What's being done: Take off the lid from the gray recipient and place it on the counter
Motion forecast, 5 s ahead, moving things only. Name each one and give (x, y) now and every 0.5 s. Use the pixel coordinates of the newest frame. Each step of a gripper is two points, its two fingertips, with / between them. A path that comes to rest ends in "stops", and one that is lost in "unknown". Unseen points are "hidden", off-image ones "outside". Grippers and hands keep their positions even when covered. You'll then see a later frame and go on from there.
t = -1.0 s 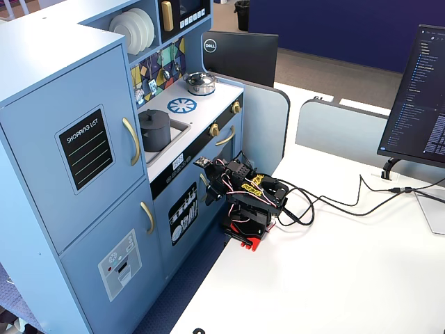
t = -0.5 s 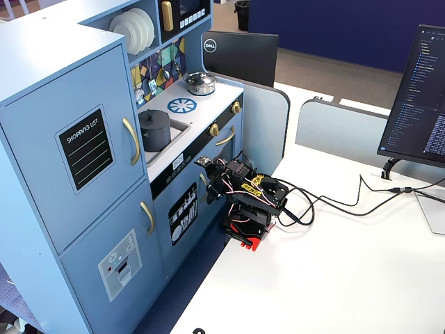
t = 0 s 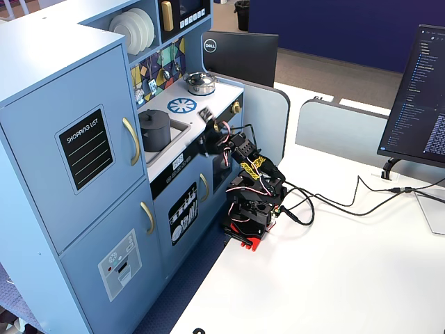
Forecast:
gray pot lid: (154, 119) (154, 119) (154, 119) (154, 119) (154, 119) (154, 118) (154, 117) (171, 112) (187, 107) (200, 104) (197, 112)
black robot gripper: (194, 153)/(197, 147) (170, 119)/(181, 112) (151, 121)/(162, 113) (149, 121)/(161, 114) (144, 119)/(155, 111) (144, 118)/(151, 112) (145, 116)/(147, 113) (163, 110)/(166, 108) (182, 104)/(185, 102) (196, 100)/(200, 99) (193, 108)/(197, 106)

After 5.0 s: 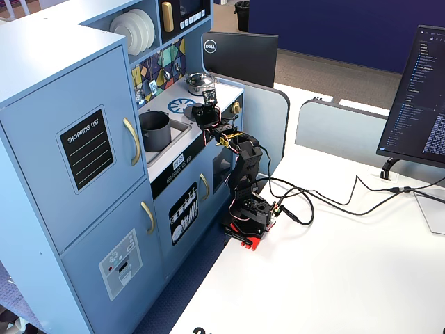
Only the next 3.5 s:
black robot gripper: (193, 108)/(197, 106) (193, 111)/(196, 110) (183, 114)/(194, 109) (185, 111)/(203, 106) (187, 100)/(205, 97) (201, 162)/(212, 165) (203, 197)/(207, 198) (203, 206)/(205, 204)

